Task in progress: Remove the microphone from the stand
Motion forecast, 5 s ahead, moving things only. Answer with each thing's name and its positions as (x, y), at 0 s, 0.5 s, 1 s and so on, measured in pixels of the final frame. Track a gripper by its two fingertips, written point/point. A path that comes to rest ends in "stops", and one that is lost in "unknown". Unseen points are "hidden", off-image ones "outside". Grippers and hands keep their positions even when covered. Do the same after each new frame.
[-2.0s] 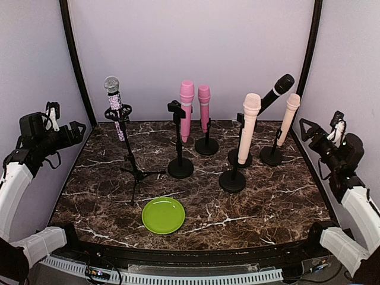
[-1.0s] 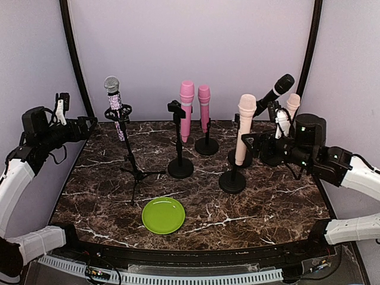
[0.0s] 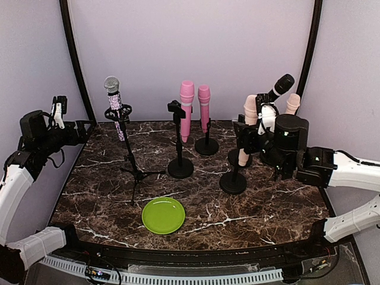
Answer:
large pale peach microphone: (248, 129) (249, 125) (250, 121) (244, 128) (237, 127) (229, 115) (229, 114) (228, 114) (224, 111) (216, 100) (208, 79)
black round-base microphone stand: (235, 161) (234, 158) (232, 155) (221, 165) (210, 168) (199, 158) (199, 159) (199, 158) (198, 157) (195, 150) (195, 134)
left gripper: (95, 123)/(91, 122) (97, 107)/(91, 104) (100, 92)/(90, 86) (167, 136)/(164, 121) (194, 181)/(190, 166) (197, 182)/(193, 172) (199, 180)/(195, 172) (199, 180)/(196, 173) (199, 180)/(196, 173) (199, 175)/(196, 169) (201, 163)/(198, 158)
right gripper: (234, 124)/(240, 120) (237, 119)/(245, 115) (241, 113)/(249, 110) (236, 121)/(245, 114) (230, 119)/(238, 113) (225, 106)/(234, 99) (224, 105)/(233, 99) (224, 105)/(232, 99) (224, 106)/(232, 99) (228, 106)/(239, 98) (213, 128)/(220, 122)

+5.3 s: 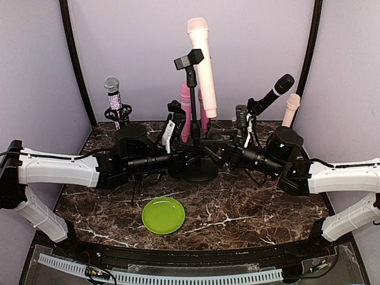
large pale peach microphone: (204, 66) (207, 69) (211, 69) (222, 69) (231, 70) (217, 66) (204, 68) (196, 72) (196, 72) (201, 76) (209, 75)
black round-base microphone stand: (195, 122) (196, 126) (197, 128) (200, 129) (200, 133) (191, 129) (182, 127) (177, 129) (177, 130) (179, 133) (184, 134)
left gripper: (202, 154)/(199, 150) (202, 157)/(200, 152) (203, 161)/(201, 156) (204, 164)/(201, 159) (200, 169)/(197, 162) (192, 163)/(190, 158) (186, 160)/(183, 156) (182, 160)/(179, 155) (182, 160)/(179, 156) (183, 163)/(180, 158) (186, 164)/(183, 160)
right gripper: (200, 144)/(205, 141) (192, 140)/(200, 136) (191, 140)/(199, 136) (193, 142)/(200, 136) (195, 145)/(203, 136) (196, 137)/(201, 130) (188, 138)/(197, 133) (178, 141)/(188, 137) (170, 140)/(179, 135) (173, 143)/(181, 138) (179, 143)/(185, 138)

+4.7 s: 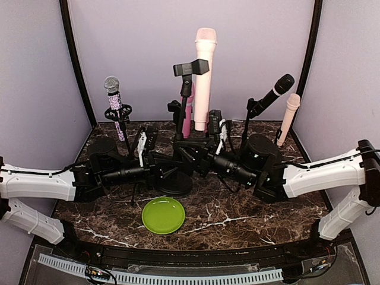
large pale peach microphone: (204, 77) (210, 74) (209, 72) (206, 69) (188, 61) (188, 64) (189, 66) (192, 69) (202, 68) (211, 65) (215, 68)
black round-base microphone stand: (180, 134) (184, 133) (184, 133) (182, 131) (171, 121) (170, 123) (171, 124) (173, 127) (178, 129) (183, 131) (185, 132)
left gripper: (183, 164)/(180, 159) (186, 165)/(183, 160) (187, 166)/(184, 161) (186, 166)/(183, 160) (177, 155)/(174, 151) (176, 154)/(173, 150) (177, 155)/(174, 151) (177, 158)/(175, 153) (182, 162)/(179, 157) (187, 167)/(183, 161) (188, 170)/(185, 163)
right gripper: (174, 144)/(182, 140) (180, 143)/(186, 138) (182, 144)/(188, 137) (185, 145)/(190, 137) (185, 144)/(191, 138) (175, 141)/(185, 137) (166, 139)/(176, 134) (166, 137)/(175, 132) (173, 138)/(180, 133) (180, 140)/(185, 134) (187, 141)/(193, 135)

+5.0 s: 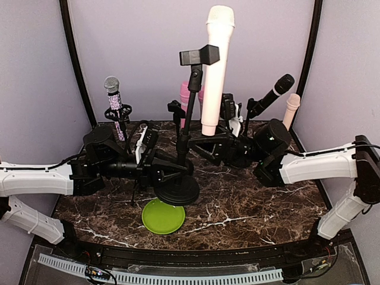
large pale peach microphone: (216, 68) (203, 60) (201, 62) (201, 64) (202, 66) (205, 68) (199, 64) (209, 72) (215, 80) (216, 83) (210, 102)
black round-base microphone stand: (185, 132) (178, 123) (177, 122) (178, 124) (179, 126) (180, 127) (175, 123) (180, 130) (184, 135) (184, 137) (182, 147)
left gripper: (188, 170)/(185, 163) (183, 158)/(180, 153) (181, 156)/(178, 151) (182, 157)/(179, 153) (182, 159)/(179, 154) (182, 159)/(179, 154) (179, 156)/(176, 151) (181, 160)/(179, 154) (184, 163)/(181, 158) stops
right gripper: (188, 141)/(194, 135) (188, 143)/(190, 134) (182, 138)/(187, 131) (177, 138)/(183, 130) (172, 137)/(179, 129) (171, 138)/(180, 128) (197, 130)/(201, 117) (216, 97)/(217, 82) (214, 74)/(221, 61) (205, 74)/(215, 66) (200, 93)/(210, 86)

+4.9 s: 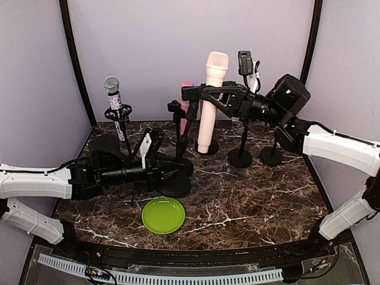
large pale peach microphone: (211, 100) (202, 116) (199, 119) (208, 129) (223, 150) (227, 160) (227, 166) (226, 169) (216, 168) (208, 166) (210, 165)
black round-base microphone stand: (182, 146) (179, 154) (177, 157) (188, 166) (203, 183) (207, 192) (208, 196) (208, 199) (208, 201) stops
left gripper: (184, 166)/(180, 160) (183, 165)/(180, 159) (182, 167)/(179, 161) (193, 175)/(189, 168) (206, 191)/(203, 185) (211, 199)/(207, 192) (212, 203)/(207, 195) (206, 204)/(198, 191) (197, 200)/(187, 180) (197, 193)/(185, 171) (204, 189)/(191, 169)
right gripper: (201, 91)/(211, 84) (192, 107)/(201, 100) (188, 111)/(198, 104) (195, 124)/(205, 115) (206, 148)/(216, 143) (209, 159)/(219, 154) (210, 164)/(220, 159) (210, 167)/(220, 161) (209, 168)/(220, 158) (209, 167)/(220, 153) (209, 166)/(221, 150)

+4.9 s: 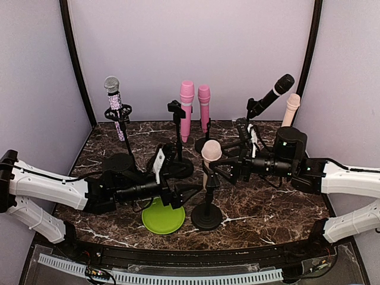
large pale peach microphone: (210, 164) (210, 168) (218, 173) (222, 175) (222, 176) (221, 176) (222, 174) (222, 175) (226, 170) (237, 155) (239, 159)
left gripper: (202, 188)/(188, 167) (209, 193)/(199, 174) (219, 190)/(209, 172) (226, 191)/(214, 171) (225, 192)/(214, 173) (220, 192)/(213, 175) (215, 190)/(210, 177) (212, 188)/(209, 179) (211, 187)/(209, 180) stops
right gripper: (210, 164)/(221, 148) (207, 171)/(220, 155) (208, 173)/(222, 156) (214, 164)/(225, 147) (211, 161)/(222, 145) (205, 164)/(218, 149) (206, 164)/(217, 153) (207, 164)/(217, 155) (211, 158)/(222, 150) (221, 140)/(233, 134) (221, 143)/(232, 137)

